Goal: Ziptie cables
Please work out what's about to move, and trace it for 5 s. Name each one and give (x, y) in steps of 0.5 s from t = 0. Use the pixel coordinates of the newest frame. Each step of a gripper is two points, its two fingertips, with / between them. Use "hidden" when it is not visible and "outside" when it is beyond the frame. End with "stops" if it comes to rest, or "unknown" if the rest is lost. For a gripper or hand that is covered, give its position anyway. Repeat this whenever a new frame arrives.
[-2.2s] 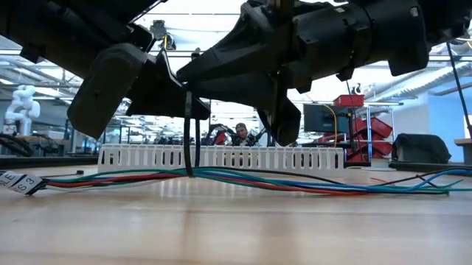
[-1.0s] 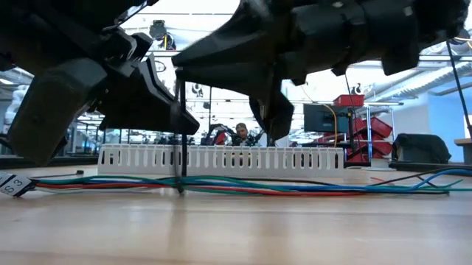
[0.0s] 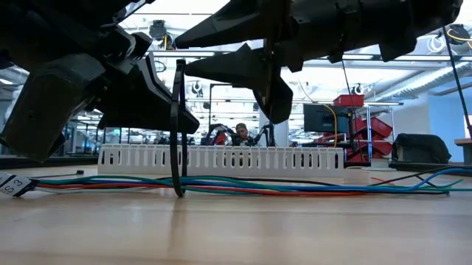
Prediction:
robot's left gripper: (197, 126)/(197, 126) (197, 126)/(197, 126) (199, 126)/(199, 126) (199, 127)/(199, 127) (195, 133)/(195, 133) (194, 133)/(194, 133) (198, 130)/(198, 130) (198, 129)/(198, 129) (194, 134)/(194, 134) (191, 127)/(191, 127) (183, 118)/(183, 118)
robot's right gripper: (177, 44)/(184, 67) (178, 50)/(182, 64) (179, 53)/(182, 65) (179, 61)/(179, 62) (181, 65)/(181, 65) (193, 66)/(196, 73) (199, 67)/(210, 96) (172, 89)/(178, 104) (162, 71)/(162, 71) (172, 92)/(172, 92) (173, 90)/(173, 90)

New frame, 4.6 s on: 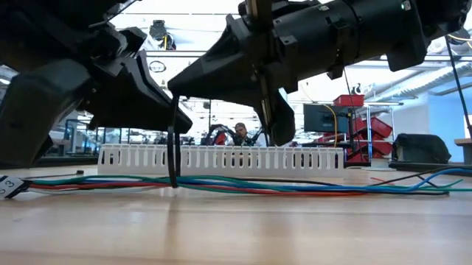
black zip tie: (174, 128) (175, 117) (176, 107) (172, 100) (172, 99) (174, 103) (177, 107) (176, 124) (176, 125) stops
multicoloured cable bundle: (235, 185) (246, 179) (255, 174) (260, 169) (262, 167) (262, 169) (262, 171) (262, 180) stops
robot's left gripper: (189, 126)/(189, 126) (183, 115)/(183, 115) (186, 102)/(186, 102) (184, 102)/(184, 102) (182, 97)/(182, 97) (189, 113)/(189, 113) (188, 113)/(188, 113) (193, 118)/(193, 118) (193, 123)/(193, 123) stops
robot's right gripper: (170, 88)/(170, 88) (173, 91)/(173, 91) (169, 78)/(169, 78) (164, 64)/(164, 64) (169, 74)/(169, 74) (177, 100)/(177, 100) (175, 86)/(175, 86) (184, 102)/(194, 122) (183, 75)/(192, 95) (179, 72)/(185, 86) (180, 79)/(181, 82)

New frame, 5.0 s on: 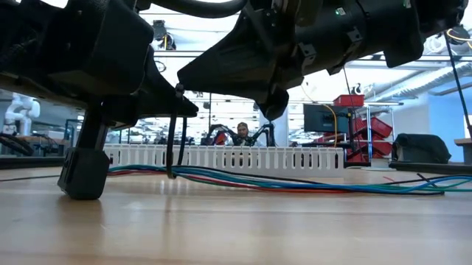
black zip tie: (177, 128) (178, 116) (184, 122) (184, 124) (182, 124) (188, 133) (176, 148) (155, 173) (150, 174) stops
multicoloured cable bundle: (262, 182) (262, 180) (265, 181) (270, 181) (275, 181) (281, 182) stops
robot's left gripper: (194, 126)/(194, 126) (194, 128)/(194, 128) (194, 115)/(194, 116) (179, 102)/(178, 110) (181, 92)/(182, 97) (190, 98)/(192, 102) (186, 99)/(188, 102) (164, 56)/(165, 60) (120, 42)/(119, 43) (111, 56)/(109, 57) (110, 59)/(108, 60)
robot's right gripper: (180, 79)/(181, 82) (175, 60)/(175, 60) (179, 69)/(179, 69) (183, 76)/(183, 76) (184, 76)/(184, 76) (182, 69)/(182, 69) (203, 104)/(204, 105) (192, 126)/(194, 126) (134, 175)/(135, 164) (119, 150)/(119, 142) (108, 140)/(109, 135)

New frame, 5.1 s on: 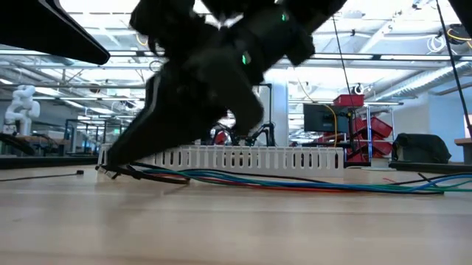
black zip tie: (147, 174) (150, 158) (159, 105) (158, 97) (157, 89) (154, 86) (150, 86) (151, 87) (150, 87) (147, 87) (142, 95)
multicoloured cable bundle: (282, 183) (280, 177) (273, 160) (277, 163) (282, 165) (279, 164) (272, 161) (275, 165) (269, 164) (265, 164) (254, 166)
robot's left gripper: (110, 59)/(108, 60) (110, 59)/(108, 61) (108, 63)/(106, 64) (131, 52)/(132, 52) (132, 52)/(134, 51) (128, 64)/(131, 63) (138, 66)/(142, 65) (130, 68)/(133, 68) (138, 67)/(142, 67) (140, 65)/(141, 65) (150, 75)/(150, 75)
robot's right gripper: (109, 159)/(109, 153) (108, 173)/(108, 172) (116, 61)/(116, 61) (121, 39)/(121, 39) (126, 45)/(126, 45) (117, 37)/(117, 37) (113, 33)/(113, 33) (117, 39)/(117, 39) (114, 38)/(114, 38) (112, 33)/(112, 33) (115, 30)/(115, 30)

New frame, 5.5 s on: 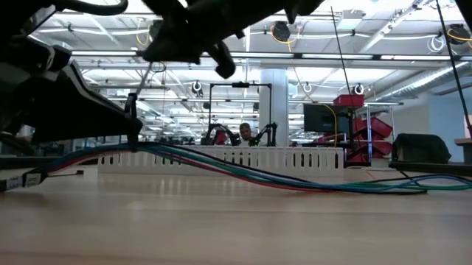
black zip tie: (135, 112) (131, 110) (131, 112) (123, 124) (119, 126) (117, 121) (124, 119) (130, 117) (133, 113) (137, 111) (139, 112)
multicoloured cable bundle: (237, 170) (232, 174) (230, 175) (226, 182) (223, 183) (221, 184) (217, 185) (225, 185) (241, 182) (253, 180) (247, 181)
robot's left gripper: (140, 128)/(140, 128) (137, 133)/(137, 133) (138, 136)/(138, 136) (130, 153)/(130, 153) (132, 153)/(132, 153) (123, 154)/(123, 154) (108, 169)/(106, 172) (124, 114)/(131, 109) (147, 123)/(158, 120) (151, 125)/(151, 125) (145, 134)/(145, 134)
robot's right gripper: (144, 54)/(144, 54) (152, 45)/(155, 46) (178, 50)/(191, 63) (130, 79)/(139, 100) (109, 89)/(117, 103) (112, 96)/(115, 103) (122, 107)/(122, 107) (136, 109)/(136, 109) (133, 98)/(133, 98) (133, 95)/(133, 95) (141, 94)/(141, 94)

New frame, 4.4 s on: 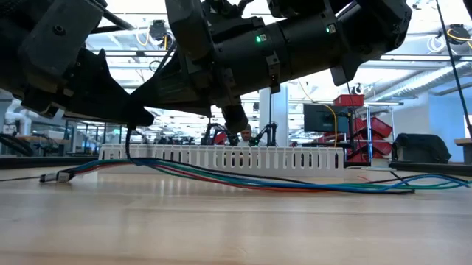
black zip tie: (136, 110) (139, 112) (141, 113) (137, 118) (105, 136) (119, 116) (134, 96) (140, 88) (144, 92) (160, 107) (165, 107)
multicoloured cable bundle: (254, 180) (248, 181) (242, 181) (237, 182) (225, 182) (227, 180) (229, 178) (228, 176) (230, 176) (253, 176) (269, 179)
robot's left gripper: (152, 122)/(153, 122) (147, 133)/(148, 133) (142, 137)/(142, 137) (137, 143)/(137, 143) (121, 151)/(121, 151) (146, 110)/(146, 110) (152, 106)/(152, 106) (153, 105)/(153, 105) (157, 88)/(158, 86) (133, 103)/(136, 106) (154, 111)/(162, 113)
robot's right gripper: (133, 95)/(133, 95) (140, 94)/(140, 94) (144, 95)/(144, 95) (146, 96)/(146, 96) (172, 55)/(176, 68) (159, 48)/(166, 71) (152, 52)/(155, 65) (153, 60)/(153, 63) (157, 71)/(157, 71) (173, 82)/(173, 82) (176, 82)/(176, 82)

